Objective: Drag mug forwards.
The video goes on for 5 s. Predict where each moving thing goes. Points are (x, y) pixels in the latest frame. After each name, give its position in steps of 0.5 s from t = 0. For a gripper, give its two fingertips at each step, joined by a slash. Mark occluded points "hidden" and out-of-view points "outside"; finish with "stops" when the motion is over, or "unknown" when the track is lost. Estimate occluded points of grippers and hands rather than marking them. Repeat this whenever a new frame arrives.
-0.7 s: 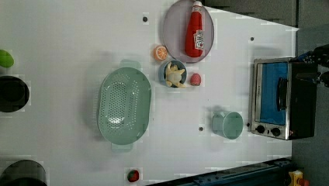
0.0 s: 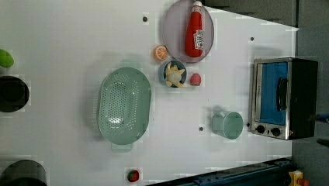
green mug: (228, 125) (228, 125) (228, 125) (228, 124) (228, 124) (226, 108) (229, 92) (232, 77) (233, 60) (233, 51) (233, 48)
robot gripper: (308, 119)/(316, 140) (277, 112)/(283, 133) (245, 105)/(249, 125) (230, 104)/(233, 119) (226, 107)/(229, 113) (223, 92)/(226, 97) (228, 76)/(229, 81) (229, 62)/(231, 66) (230, 45)/(232, 49) (231, 34)/(232, 42) (232, 29)/(232, 45)

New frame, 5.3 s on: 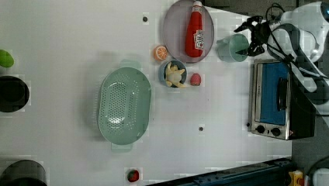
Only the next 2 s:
robot gripper: (234, 31)/(235, 53) (240, 44)/(245, 67) (257, 63)/(264, 86) (279, 83)/(286, 107) (290, 94)/(298, 118)

